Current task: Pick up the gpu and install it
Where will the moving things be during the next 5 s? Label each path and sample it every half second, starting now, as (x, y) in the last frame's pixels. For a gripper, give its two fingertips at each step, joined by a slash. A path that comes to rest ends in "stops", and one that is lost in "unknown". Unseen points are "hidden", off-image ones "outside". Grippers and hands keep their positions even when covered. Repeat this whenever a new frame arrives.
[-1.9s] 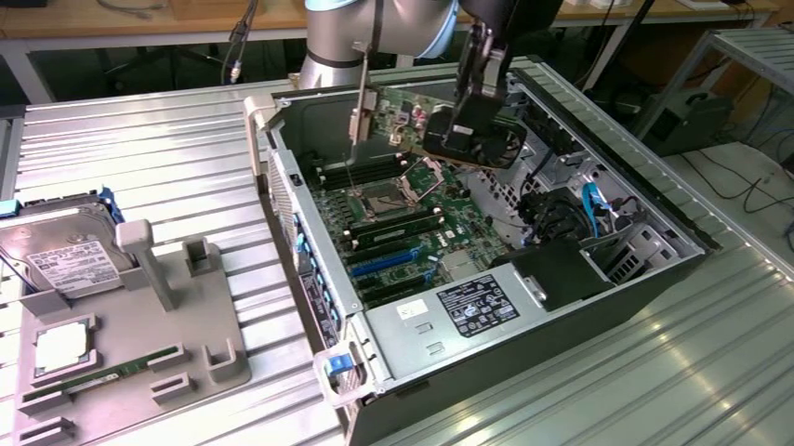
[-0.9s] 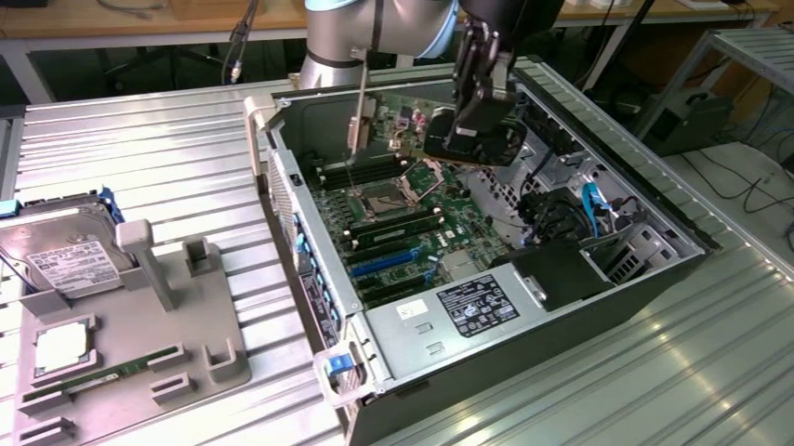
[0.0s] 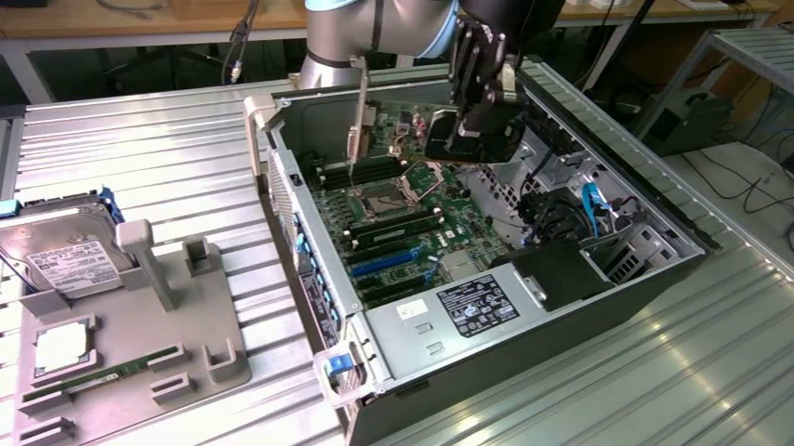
graphics card: (435, 133) (435, 136) (434, 138) (434, 141) (433, 143) (433, 145) (433, 147) (433, 149) stops

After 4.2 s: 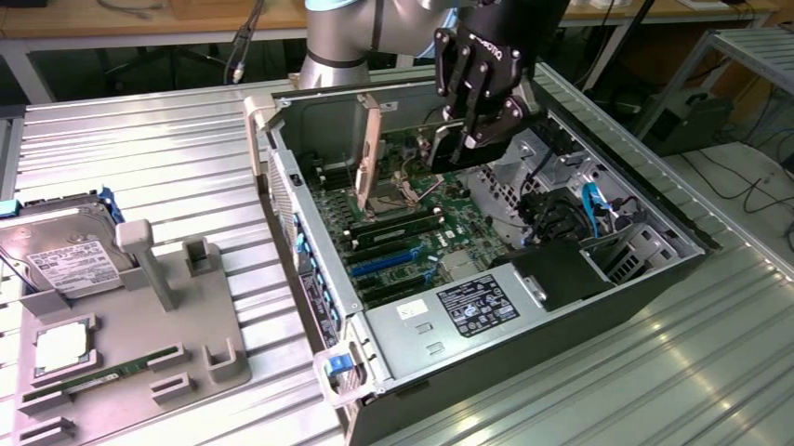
graphics card: (432, 151) (431, 152) (430, 154) (429, 155) (428, 158) (427, 161) (426, 165) (424, 172) (421, 179) stops
gripper: (451, 146)/(460, 158) (449, 146)/(459, 158) (446, 145)/(456, 157) (445, 147)/(455, 159) (443, 149)/(453, 161) (441, 151)/(452, 162) (440, 155)/(450, 166) (438, 161)/(448, 172) (436, 167)/(446, 179) (434, 172)/(443, 183) (434, 173)/(443, 185)

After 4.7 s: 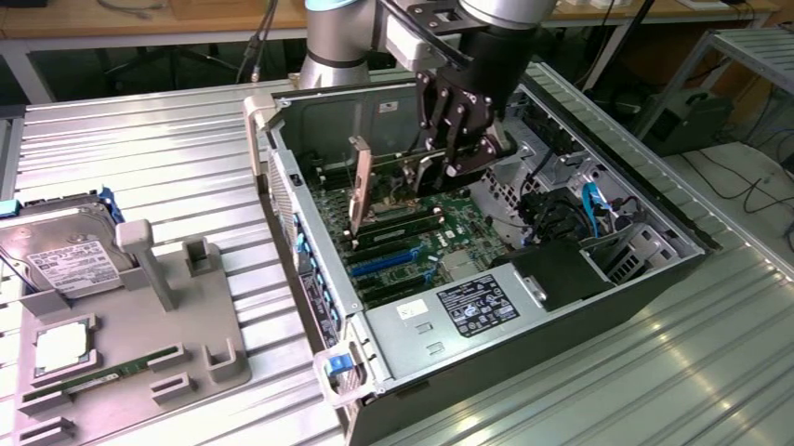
graphics card: (419, 182) (419, 184) (418, 187) (417, 189) (416, 192) (415, 194) (413, 197) (410, 200) (406, 202) stops
gripper: (434, 172)/(443, 184) (433, 174)/(442, 186) (432, 177)/(441, 189) (432, 180)/(440, 191) (431, 183)/(440, 194) (430, 185)/(439, 197) (429, 189)/(437, 200) (427, 193)/(435, 205) (422, 195)/(430, 206) stops

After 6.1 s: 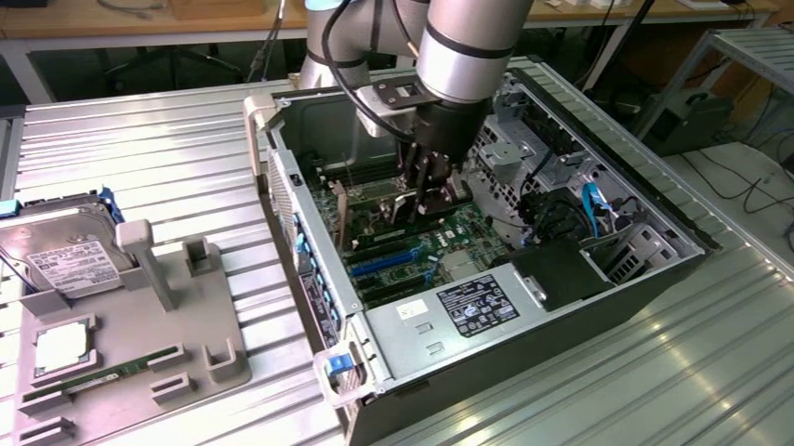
graphics card: (396, 216) (394, 218) (392, 220) (391, 222) (390, 225) (389, 230) (387, 233) (385, 237) (384, 240) (382, 244) (380, 247)
gripper: (411, 207)/(418, 218) (411, 209)/(417, 220) (410, 210)/(416, 221) (411, 212)/(417, 223) (406, 215)/(412, 226) (406, 221)/(412, 232) (407, 223)/(413, 235) (405, 226)/(411, 237) (402, 230)/(408, 242) (401, 235)/(406, 247) (399, 238)/(405, 249)

